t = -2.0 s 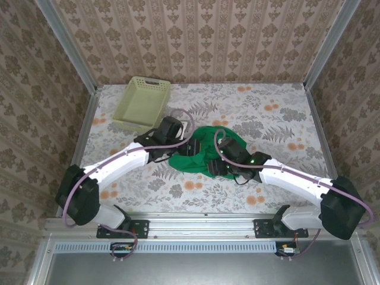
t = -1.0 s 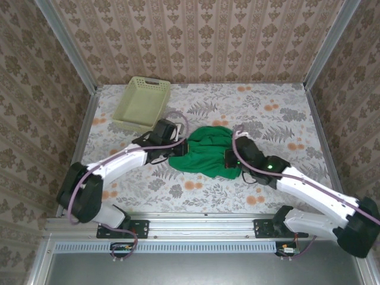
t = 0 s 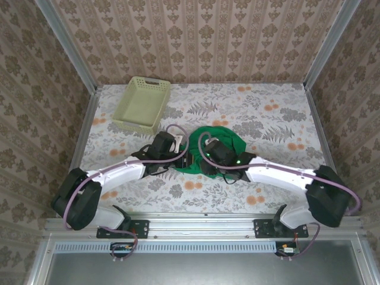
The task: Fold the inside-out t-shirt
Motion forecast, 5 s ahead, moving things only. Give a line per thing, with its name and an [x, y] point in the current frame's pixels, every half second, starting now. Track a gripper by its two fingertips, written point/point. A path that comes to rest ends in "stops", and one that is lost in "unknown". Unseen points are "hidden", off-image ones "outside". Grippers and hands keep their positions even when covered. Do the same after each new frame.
robot's left gripper: [188, 159]/[192, 159] [187, 159]/[191, 159] [181, 153]/[185, 152] [184, 153]/[191, 154] [179, 148]/[188, 148] [182, 149]/[190, 149] [182, 150]/[190, 149] [176, 147]/[186, 146] [178, 139]/[190, 137] [186, 143]/[187, 142] [185, 113]/[185, 113]
robot's right gripper: [204, 164]/[213, 161] [200, 163]/[206, 161] [213, 158]/[213, 158] [225, 150]/[226, 150] [220, 145]/[226, 144] [216, 159]/[223, 159] [213, 153]/[219, 152] [220, 149]/[220, 149] [235, 157]/[235, 157] [241, 161]/[242, 161] [254, 131]/[255, 131]

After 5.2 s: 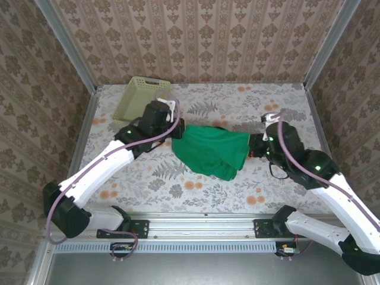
green t-shirt: [211, 150] [209, 154] [208, 159] [206, 163] [206, 155] [210, 145] [216, 159] [220, 157] [226, 154] stops
robot's left gripper: [183, 124]/[183, 124] [184, 156]/[184, 156] [171, 176]/[171, 176] [170, 177]/[170, 177] [164, 161]/[164, 161] [155, 134]/[156, 134] [168, 155]/[180, 156] [163, 162]/[175, 161] [181, 161]/[192, 162] [193, 152]/[205, 154] [195, 163]/[196, 163]
robot's right gripper: [252, 136]/[252, 136] [244, 163]/[245, 163] [230, 156]/[246, 157] [203, 127]/[219, 124] [223, 120]/[223, 120] [247, 140]/[247, 140] [233, 158]/[246, 160] [212, 161]/[218, 160] [239, 129]/[240, 129] [236, 132]/[236, 132] [236, 130]/[236, 130]

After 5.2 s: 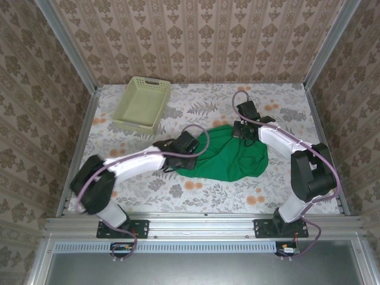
green t-shirt: [224, 155] [209, 170] [210, 170] [212, 169] [211, 168] stops
robot's left gripper: [190, 162]/[191, 162] [179, 185]/[179, 185] [183, 183]/[184, 183] [182, 183]/[184, 184] [173, 167]/[182, 167] [181, 167]/[189, 167] [187, 164]/[194, 164] [194, 165]/[194, 165] [185, 172]/[185, 172] [183, 172]/[183, 172] [171, 157]/[171, 157]
robot's right gripper: [239, 132]/[239, 132] [217, 147]/[227, 143] [196, 169]/[205, 166] [201, 149]/[208, 147] [198, 157]/[204, 156] [200, 160]/[200, 160] [203, 159]/[203, 159] [208, 166]/[209, 166] [206, 158]/[212, 158] [213, 162]/[214, 162] [226, 152]/[226, 152]

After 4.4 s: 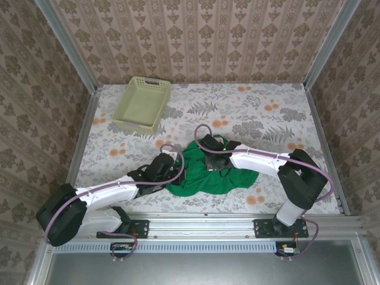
robot's left gripper: [183, 172]/[184, 172] [171, 158]/[171, 158] [177, 167]/[178, 167] [180, 163]/[180, 163] [180, 163]/[180, 163] [179, 161]/[180, 161] [179, 162]/[180, 162] [188, 166]/[188, 166] [188, 172]/[188, 172] [187, 176]/[187, 176] [186, 175]/[186, 175]
robot's right gripper: [214, 163]/[215, 163] [223, 148]/[224, 148] [230, 162]/[233, 163] [218, 164]/[227, 161] [215, 168]/[223, 165] [219, 172]/[220, 172] [235, 180]/[236, 180] [221, 176]/[228, 173] [211, 176]/[215, 175] [210, 180]/[219, 177] [208, 189]/[222, 182]

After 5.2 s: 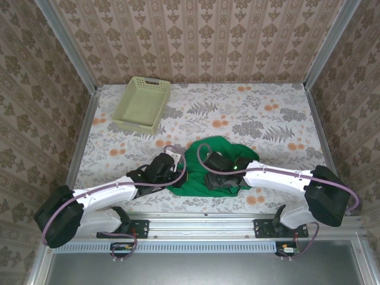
robot's left gripper: [186, 175]/[186, 175] [186, 174]/[186, 174] [182, 168]/[182, 168] [184, 155]/[184, 155] [184, 157]/[184, 157] [184, 158]/[184, 158] [184, 159]/[184, 159] stops
robot's right gripper: [209, 182]/[221, 177] [208, 183]/[217, 180] [212, 175]/[212, 175] [215, 159]/[217, 159] [209, 157]/[217, 154] [211, 167]/[218, 166] [204, 157]/[204, 157] [197, 158]/[203, 156] [208, 164]/[211, 164] stops

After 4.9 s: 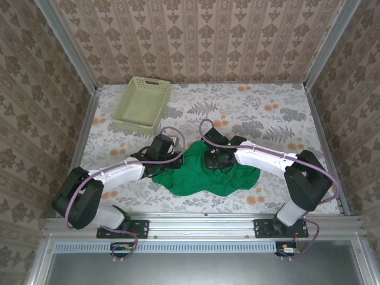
robot's left gripper: [181, 159]/[181, 159] [181, 159]/[181, 159] [178, 151]/[178, 151] [181, 165]/[181, 165] [181, 168]/[181, 168] [180, 168]/[180, 168] [179, 169]/[179, 169] [179, 168]/[179, 168] [179, 168]/[179, 168] [180, 163]/[180, 163] [193, 142]/[193, 142]
robot's right gripper: [209, 163]/[213, 163] [210, 164]/[211, 164] [217, 160]/[217, 160] [224, 186]/[228, 185] [221, 172]/[227, 172] [205, 168]/[214, 167] [206, 169]/[214, 168] [213, 165]/[217, 165] [211, 172]/[217, 171] [220, 166]/[221, 166] [251, 144]/[251, 144]

